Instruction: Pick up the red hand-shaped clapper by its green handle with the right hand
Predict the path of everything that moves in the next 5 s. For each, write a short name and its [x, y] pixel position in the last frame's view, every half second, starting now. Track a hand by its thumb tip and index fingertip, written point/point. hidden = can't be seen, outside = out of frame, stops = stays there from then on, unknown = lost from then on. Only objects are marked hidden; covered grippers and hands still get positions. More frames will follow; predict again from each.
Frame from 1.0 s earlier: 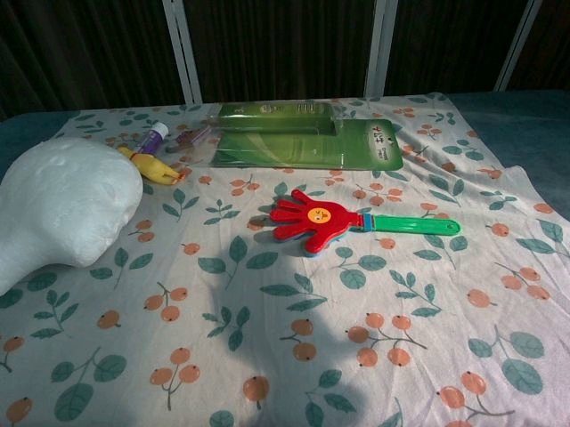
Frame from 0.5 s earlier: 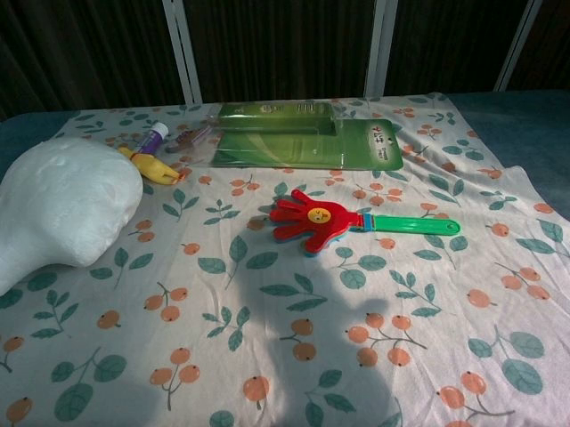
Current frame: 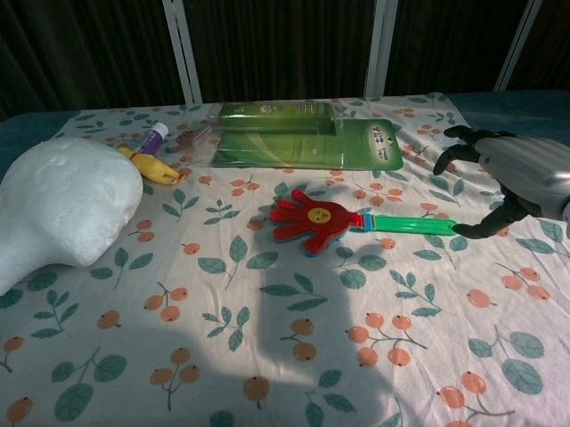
red hand-shaped clapper with green handle: [351, 222] [351, 222] [351, 222] [351, 221] [351, 217] [353, 200] [355, 182] [340, 130] [385, 56] [351, 219] [377, 82]
right robot hand: [453, 228]/[436, 173] [395, 224]/[389, 201] [388, 234]/[383, 211] [386, 235]/[383, 213] [386, 228]/[384, 208] [382, 218]/[387, 197] [375, 205]/[386, 187] [352, 157]/[370, 133] [393, 102]/[417, 69] [372, 241]/[377, 213] [400, 127]/[395, 110]

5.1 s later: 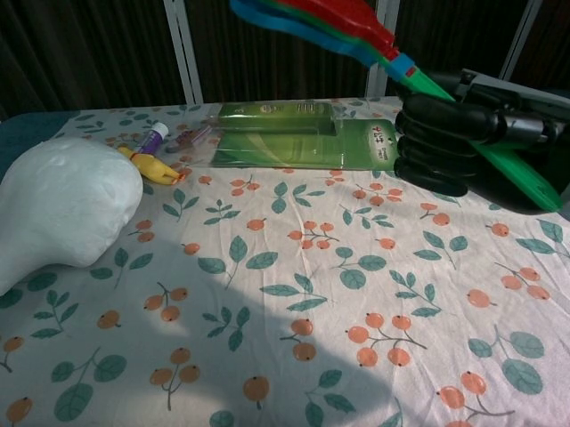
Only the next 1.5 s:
red hand-shaped clapper with green handle: [382, 55] [360, 163] [346, 242] [360, 254]
right robot hand: [405, 104]/[398, 90] [382, 198]/[380, 172] [367, 265]/[370, 231] [406, 278]/[383, 217]

